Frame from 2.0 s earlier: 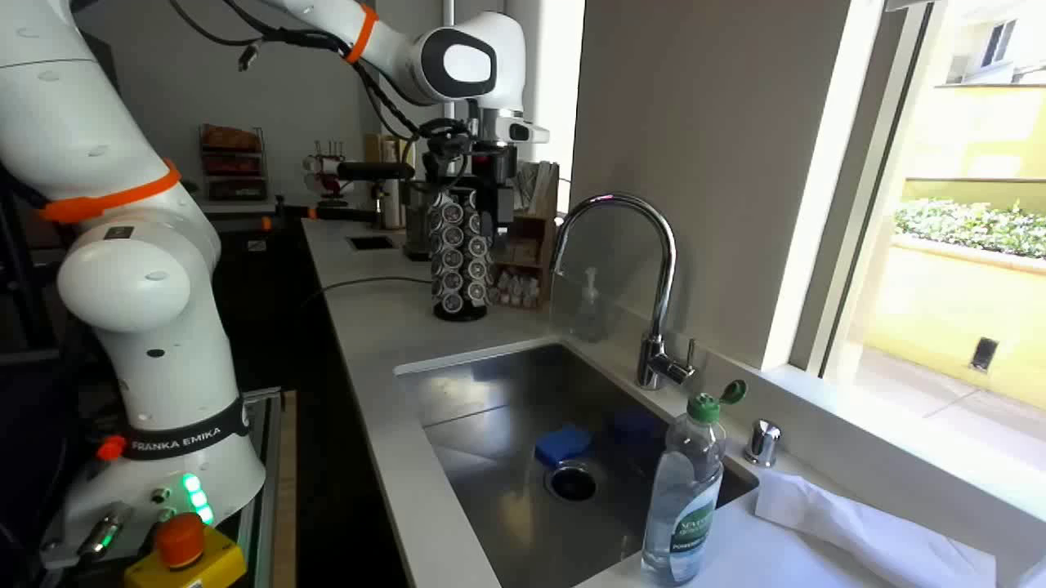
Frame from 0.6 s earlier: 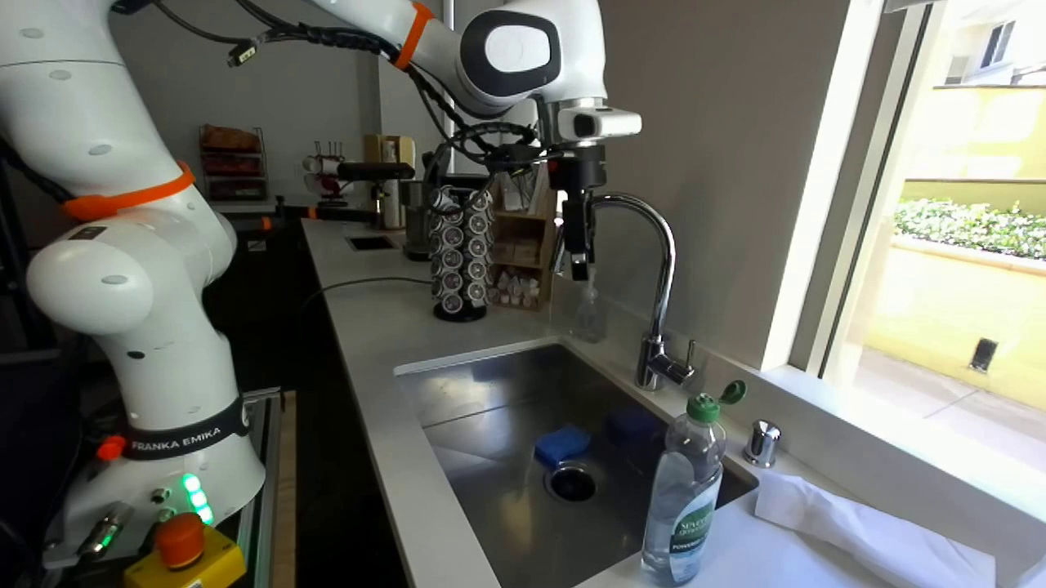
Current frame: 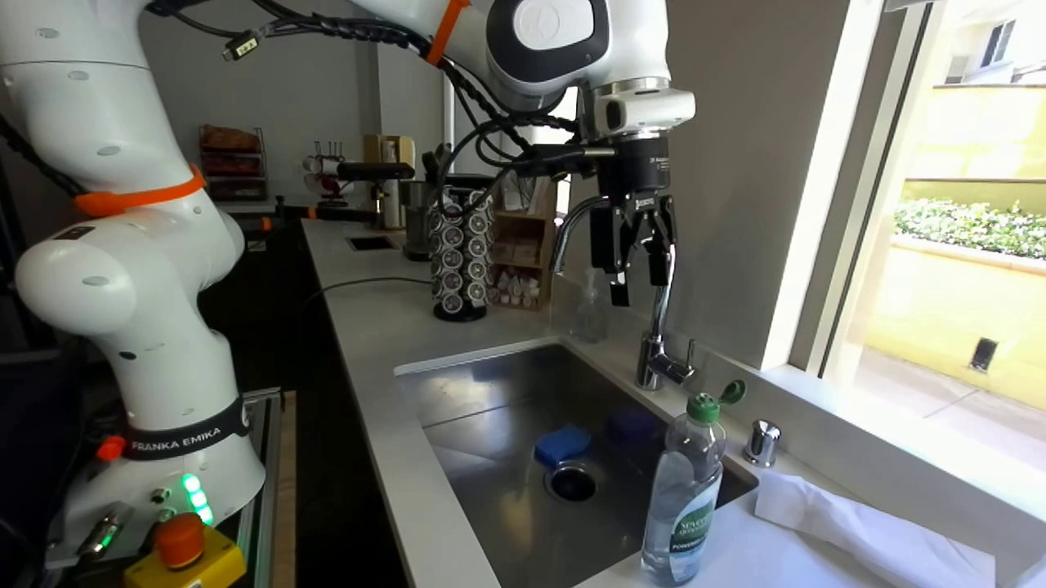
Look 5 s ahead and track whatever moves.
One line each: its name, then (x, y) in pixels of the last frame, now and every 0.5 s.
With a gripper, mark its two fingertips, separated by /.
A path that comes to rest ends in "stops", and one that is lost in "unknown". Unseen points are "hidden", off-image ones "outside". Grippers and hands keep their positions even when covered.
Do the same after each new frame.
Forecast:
gripper: (625, 306)/(659, 288) (645, 336)/(706, 317) (648, 338)/(711, 319) (657, 344)/(719, 326) (684, 368)/(737, 350) (735, 397)/(778, 374) (750, 440)/(785, 410) (738, 471)/(772, 441) (707, 487)/(747, 461) (680, 503)/(727, 483) (665, 498)/(719, 483)

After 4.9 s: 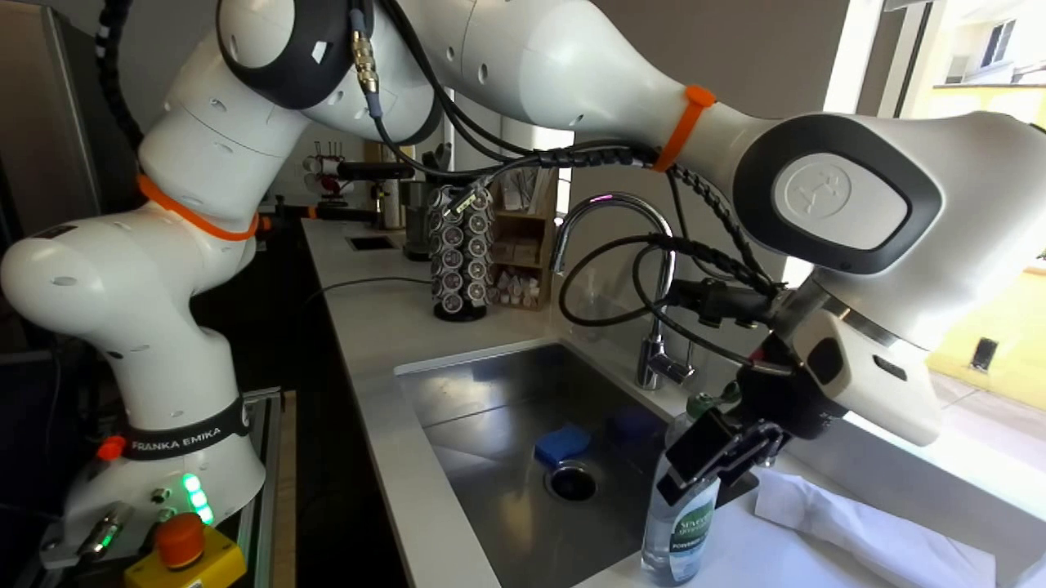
gripper: (666, 500)/(718, 483) (664, 493)/(724, 480) (663, 485)/(724, 474) (661, 481)/(722, 472) (657, 471)/(716, 463) (657, 466)/(718, 459) (657, 466)/(719, 462) (661, 483)/(724, 475) (657, 484)/(721, 475) (657, 485)/(714, 478) (659, 484)/(713, 477)

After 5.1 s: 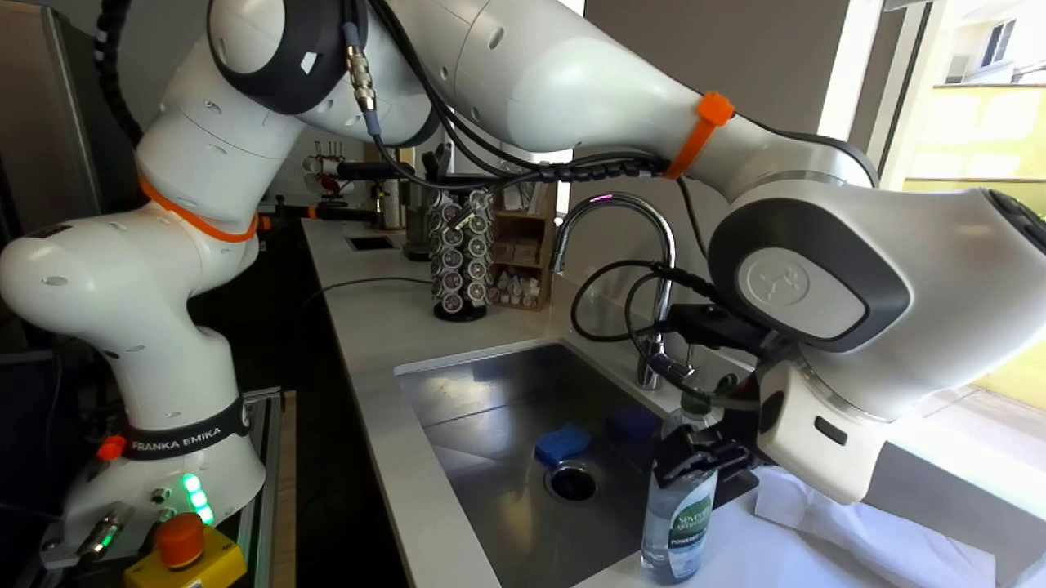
clear dish soap bottle with green cap: (682, 490) (695, 492) (723, 490) (737, 493) (732, 506) (731, 515) stops
gripper: (659, 484)/(713, 477) (669, 483)/(723, 476) (696, 480)/(751, 470) (709, 473)/(764, 460) (705, 434)/(755, 417) (678, 436)/(735, 421) (679, 406)/(739, 385) (691, 419)/(738, 383) (673, 454)/(707, 408) (683, 462)/(711, 415) (695, 495)/(707, 437)

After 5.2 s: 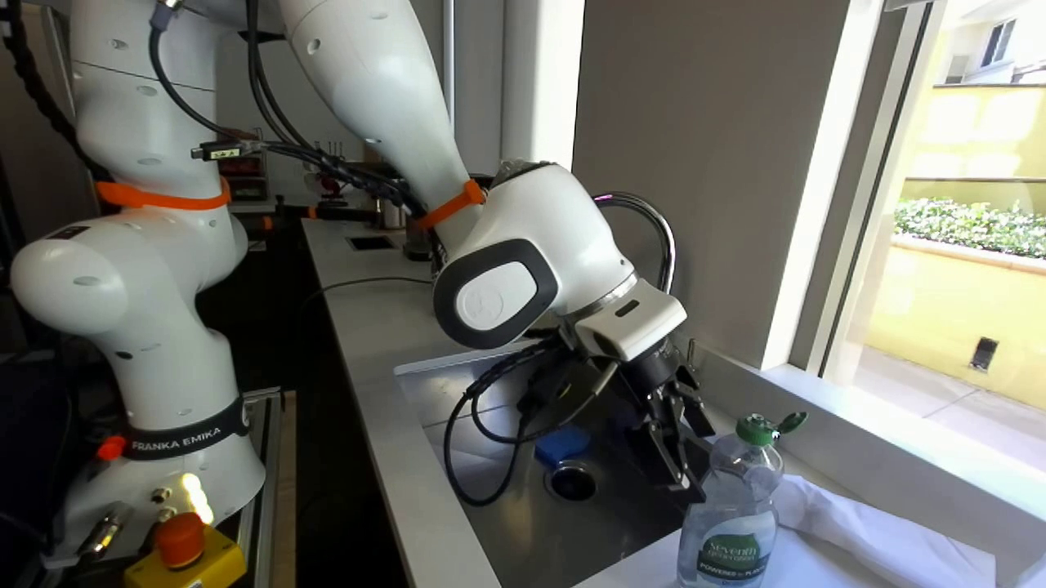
clear dish soap bottle with green cap: (732, 516) (732, 516) (734, 515) (744, 506) (751, 502) (743, 477) (739, 441) (730, 418) (727, 418) (725, 427) (724, 433)
gripper: (698, 499)/(706, 437) (717, 533)/(718, 463) (733, 529)/(728, 460) (749, 515)/(743, 471) (755, 511)/(745, 471) (756, 481)/(733, 450) (750, 431)/(716, 417) (742, 395)/(703, 394) (740, 397)/(701, 397) (732, 402)/(691, 410) (729, 397)/(689, 414)

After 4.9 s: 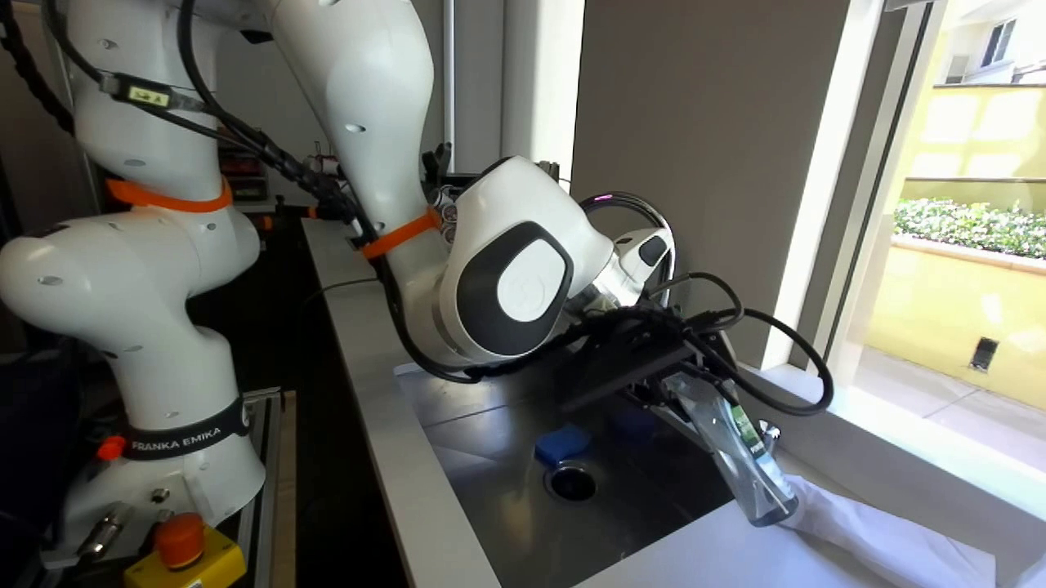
clear dish soap bottle with green cap: (724, 436) (722, 412) (729, 403) (746, 390) (759, 376) (768, 360) (785, 328) (783, 309) (766, 322) (747, 352) (735, 363)
gripper: (730, 399)/(689, 416) (721, 375)/(683, 399) (719, 367)/(684, 396) (725, 358)/(694, 390) (742, 334)/(713, 368) (739, 335)/(710, 369) (757, 300)/(729, 336) (756, 275)/(732, 313) (739, 281)/(720, 317) (720, 320)/(699, 356) (715, 339)/(694, 375)

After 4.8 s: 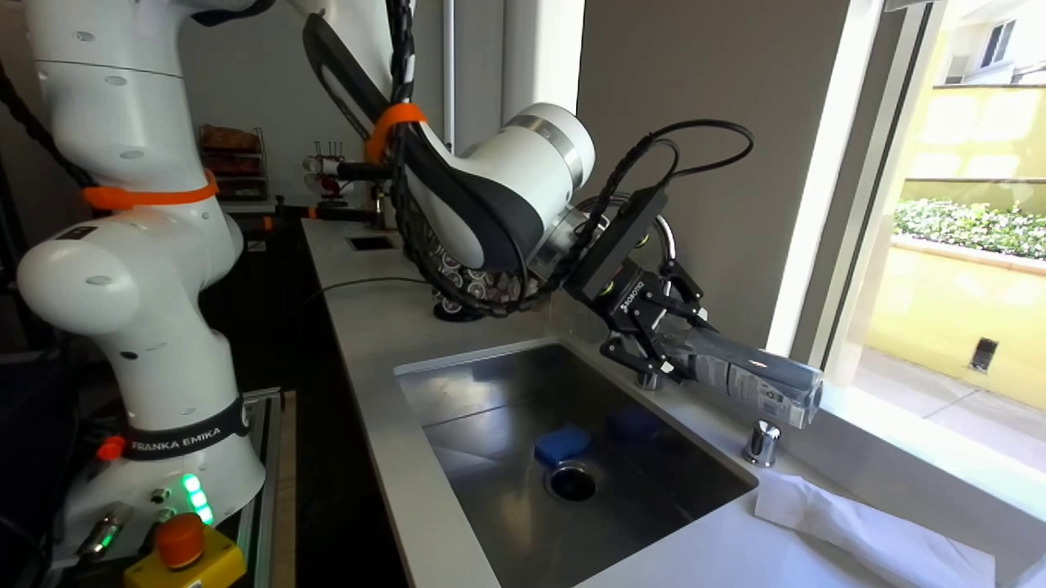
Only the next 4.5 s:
clear dish soap bottle with green cap: (735, 371) (733, 352) (731, 332) (729, 319) (729, 312) (738, 346) (722, 375) (703, 404) (689, 425) (678, 437)
gripper: (714, 339)/(692, 374) (716, 332)/(696, 368) (714, 309)/(698, 344) (713, 297)/(698, 332) (712, 291)/(698, 326) (716, 315)/(700, 351) (700, 362)/(676, 397) (690, 374)/(659, 405) (682, 401)/(645, 425) (679, 417)/(637, 431)

